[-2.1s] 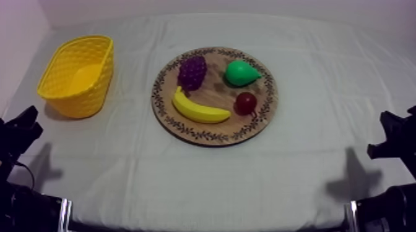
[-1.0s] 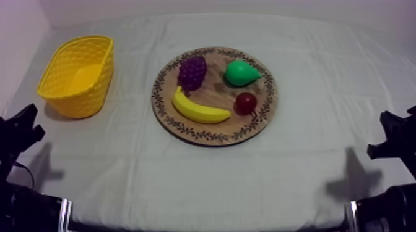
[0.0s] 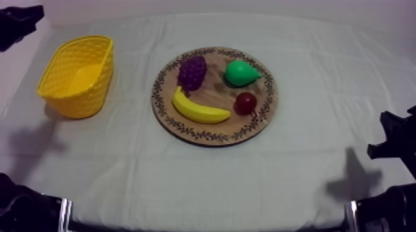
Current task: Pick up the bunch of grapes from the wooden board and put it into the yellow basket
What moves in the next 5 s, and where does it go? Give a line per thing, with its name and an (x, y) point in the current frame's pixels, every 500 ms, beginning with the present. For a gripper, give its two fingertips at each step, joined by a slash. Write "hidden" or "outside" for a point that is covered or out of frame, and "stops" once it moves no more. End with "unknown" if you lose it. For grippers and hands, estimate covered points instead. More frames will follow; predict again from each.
robot's left gripper: (41, 22)/(41, 22) (90, 17)/(90, 17) (135, 18)/(135, 18) outside (175, 13)/(175, 13) (158, 29)/(181, 32) (150, 33)/(192, 37) (158, 48)/(198, 53) (168, 66)/(206, 74) (176, 77)/(210, 84) (179, 79)/(209, 85)

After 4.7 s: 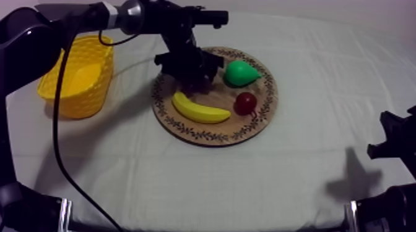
purple bunch of grapes: (192, 73) (195, 74) (198, 73) (187, 61) (155, 54) (106, 51) (66, 45) (69, 56) (77, 65) (83, 74) (81, 83)
robot's left gripper: (178, 77)/(211, 84) (181, 79)/(208, 83) (185, 76)/(211, 80) (175, 67)/(202, 71) (142, 63)/(171, 66) (86, 64)/(113, 62) (54, 58)/(79, 51) (58, 69)/(82, 63) (70, 82)/(93, 77) (70, 79)/(95, 75) (63, 78)/(97, 72)

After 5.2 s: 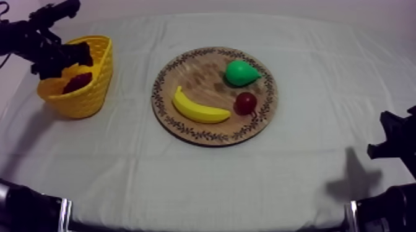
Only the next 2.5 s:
robot's left gripper: (61, 76)/(95, 70) (50, 66)/(79, 60) (39, 88)/(62, 86) (43, 117)/(57, 119) (50, 123)/(50, 124) (38, 114)/(38, 114)

